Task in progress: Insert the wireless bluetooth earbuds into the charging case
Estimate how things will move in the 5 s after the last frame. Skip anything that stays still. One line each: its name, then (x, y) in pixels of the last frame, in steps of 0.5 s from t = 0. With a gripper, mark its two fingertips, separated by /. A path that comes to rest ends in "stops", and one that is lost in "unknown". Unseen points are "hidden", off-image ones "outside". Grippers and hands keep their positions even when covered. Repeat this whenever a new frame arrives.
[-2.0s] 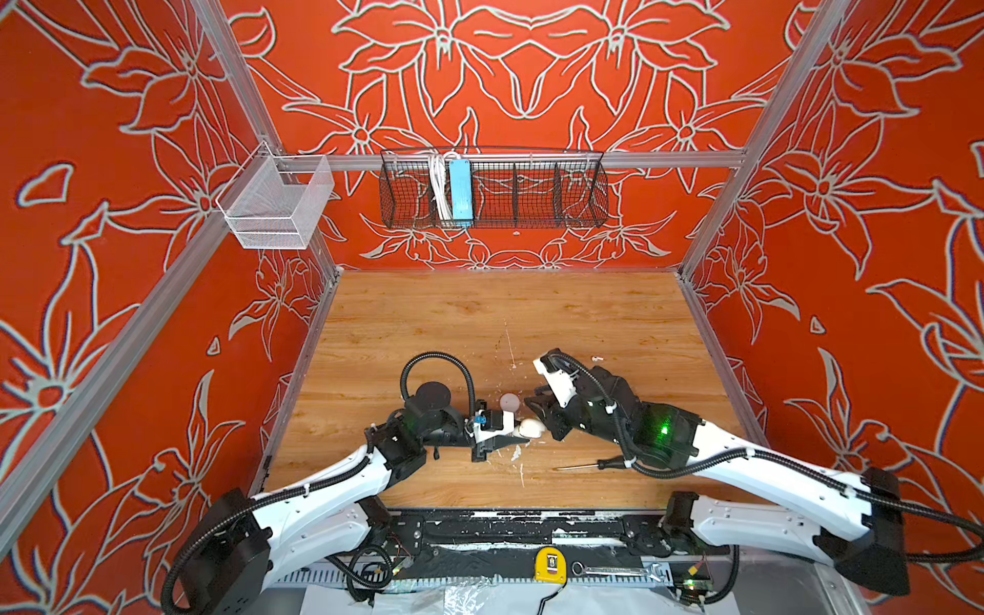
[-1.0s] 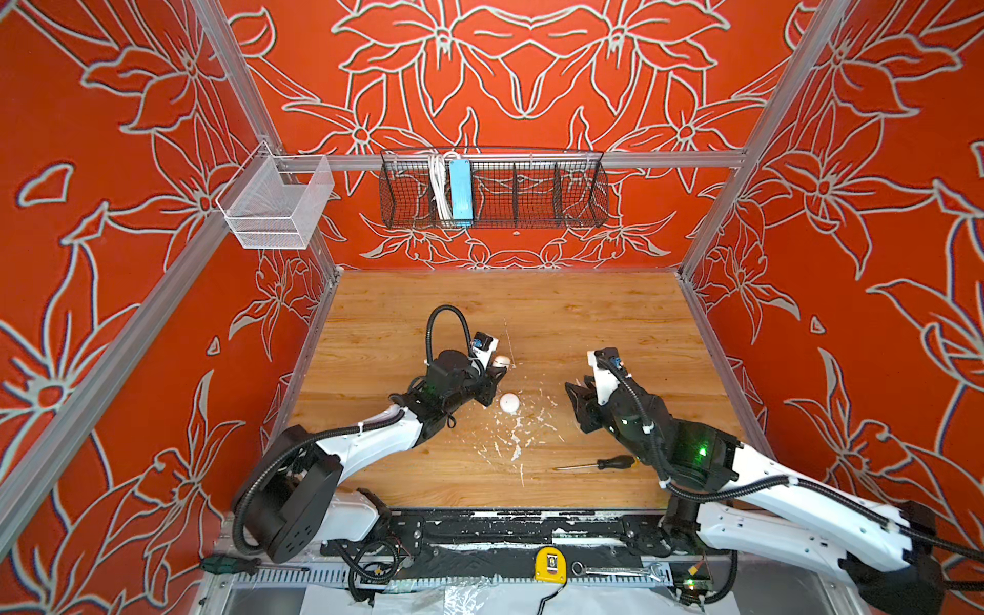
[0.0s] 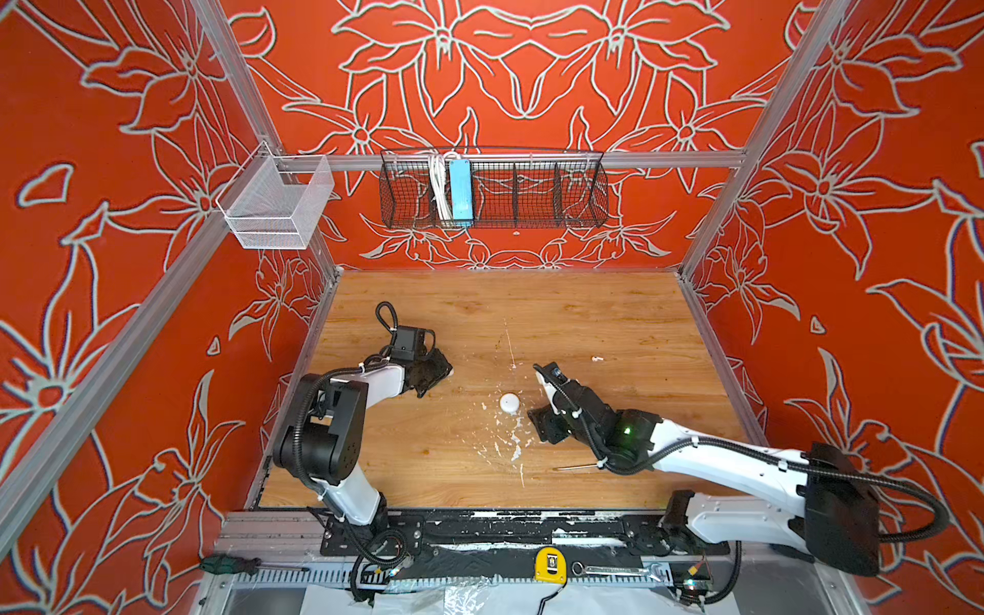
round white charging case: (509, 403) (509, 403) hidden hidden hidden hidden hidden hidden (532, 380) (543, 385) (550, 383)
left gripper: (449, 374)/(447, 361) (450, 375)/(460, 357) (441, 364)/(438, 344) (443, 365)/(439, 346) (446, 367)/(440, 347) (447, 367)/(441, 347) (447, 367)/(441, 347) (449, 366)/(445, 346) (483, 368)/(490, 349) (508, 375)/(520, 361) (526, 375)/(518, 361)
right gripper: (530, 415)/(546, 404) (509, 412)/(524, 395) (503, 407)/(518, 394) (501, 410)/(515, 395) (498, 413)/(513, 396) (496, 415)/(510, 397) (495, 413)/(509, 398) (497, 412)/(509, 398) (517, 395)/(530, 381) (536, 394)/(551, 378) (542, 394)/(559, 377)

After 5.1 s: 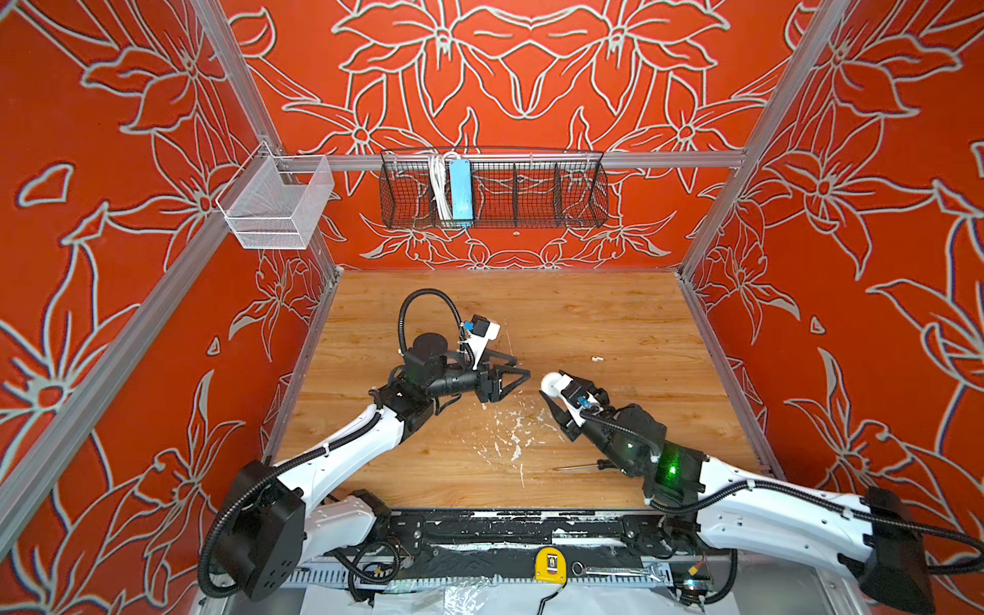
round white charging case: (550, 383) (549, 380) (546, 378) (547, 378) (543, 383) (524, 405) (523, 419) (526, 432) (528, 436) (529, 437) (538, 421)
left gripper: (529, 375)/(517, 360) (540, 387)/(530, 369) (543, 394)/(540, 372) (546, 386)/(543, 375) (543, 389)/(539, 379) (526, 411)/(520, 399) (526, 426)/(521, 413) (527, 440)/(524, 425) (529, 443)/(526, 429) (529, 443)/(526, 429) (530, 440)/(526, 417)
right gripper: (543, 394)/(560, 377) (541, 392)/(555, 371) (538, 391)/(552, 369) (540, 392)/(552, 369) (538, 400)/(557, 370) (551, 423)/(568, 397) (539, 442)/(548, 418) (531, 446)/(539, 423) (528, 445)/(536, 428) (527, 444)/(535, 429) (535, 430)/(543, 417)

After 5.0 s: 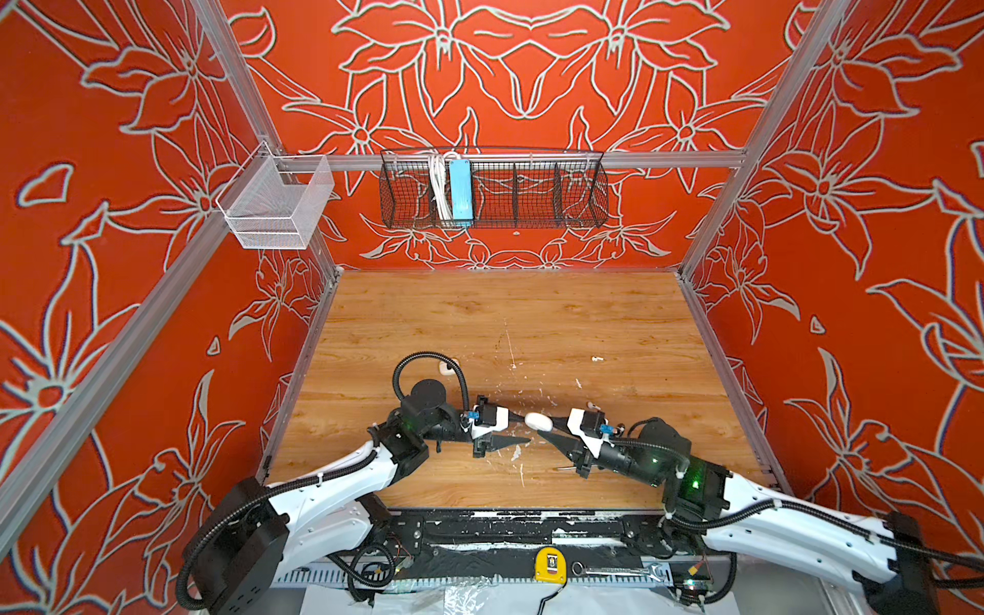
round white charging case: (538, 421) (530, 427) (532, 430) (534, 432) (536, 429) (537, 427) (524, 401) stops
left gripper: (530, 440)/(526, 417) (529, 438)/(526, 418) (531, 438)/(528, 422) (534, 440)/(530, 424) (534, 440)/(530, 424) (534, 440)/(530, 424) (523, 414)/(517, 400) stops
right gripper: (535, 430)/(543, 417) (527, 437)/(535, 423) (530, 438)/(540, 416) (534, 440)/(546, 409) (543, 423)/(560, 395) (549, 415)/(566, 387) (581, 371)/(597, 377) (582, 399)/(593, 393) (581, 410)/(588, 397) (577, 409)/(582, 392) (570, 407)/(573, 386)

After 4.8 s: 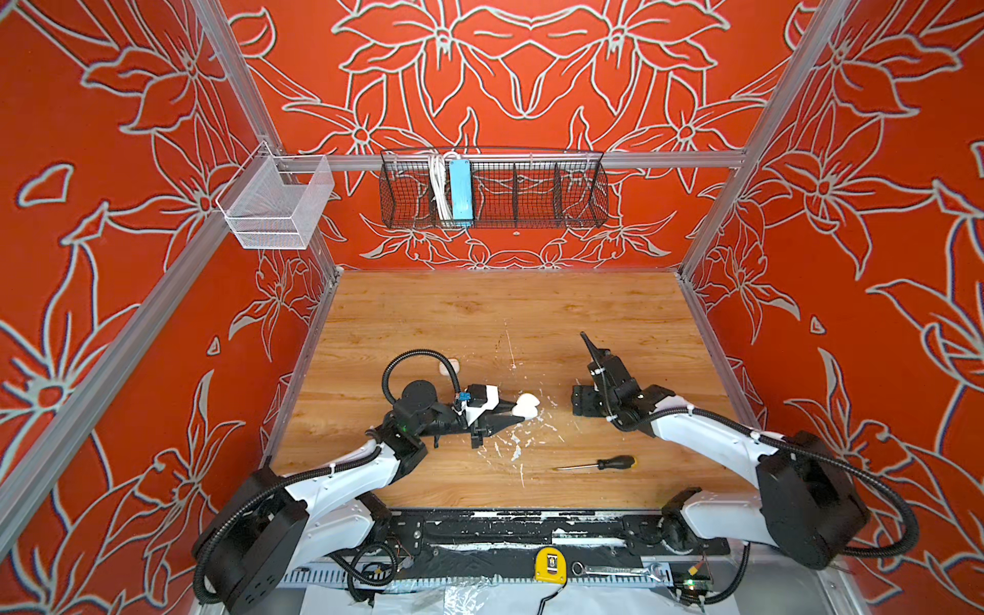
right gripper: (575, 409)/(578, 389) (563, 404)/(565, 382) (563, 415)/(564, 394) (568, 416)/(569, 395) (572, 416)/(573, 396) (572, 414)/(573, 395) (573, 414)/(573, 395) (573, 420)/(573, 401) stops

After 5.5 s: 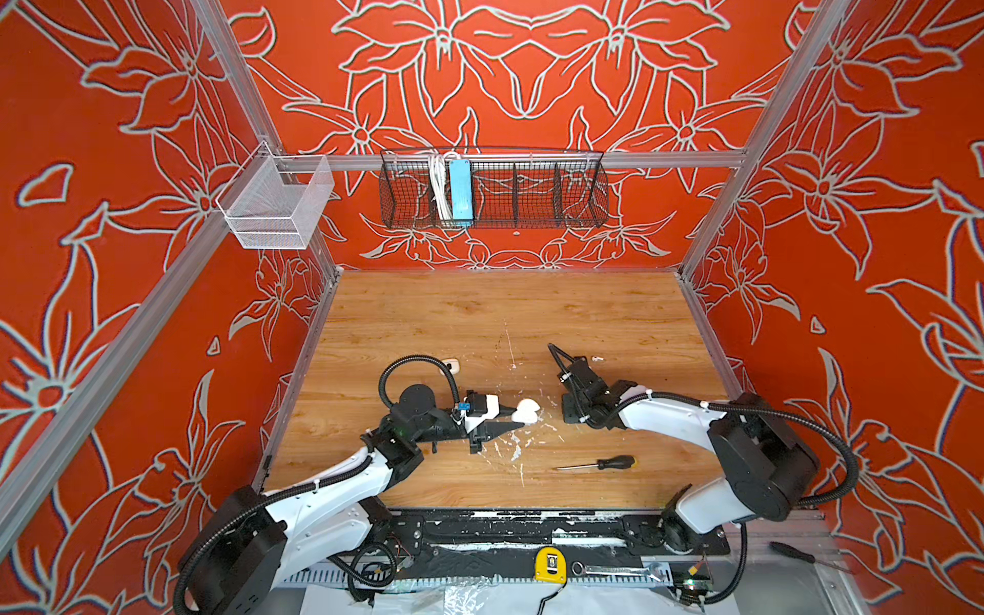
round white charging case: (526, 411) (524, 407) (516, 399) (508, 391) (505, 394) stops
white earbud: hidden hidden (541, 381) (529, 382) (516, 387) (509, 397) stops
left gripper: (524, 424)/(520, 409) (523, 421)/(517, 407) (517, 412)/(508, 400) (510, 404)/(500, 394) (507, 408)/(498, 397) stops
right gripper: (566, 417)/(566, 403) (569, 392)/(572, 384) (554, 381)/(558, 375) (527, 384)/(531, 378) (514, 390)/(519, 383) (509, 400)/(514, 393) (509, 403)/(514, 395) (509, 404)/(514, 395) (511, 406)/(517, 396) (527, 396)/(538, 386) (554, 375)/(565, 363)

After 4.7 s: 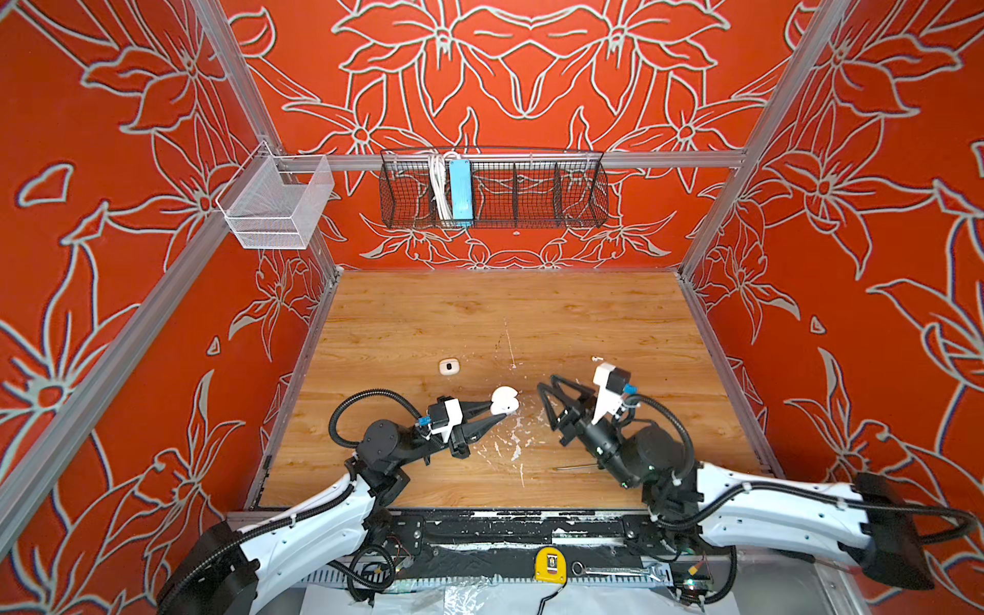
right gripper: (540, 386)/(553, 377) (567, 365)/(576, 350) (577, 356)/(583, 339) (575, 355)/(581, 337) (574, 354)/(579, 336) (569, 366)/(572, 347) (569, 368)/(572, 351) (570, 366)/(573, 352) (569, 363)/(572, 352) (553, 367)/(557, 357) (534, 372)/(538, 364)

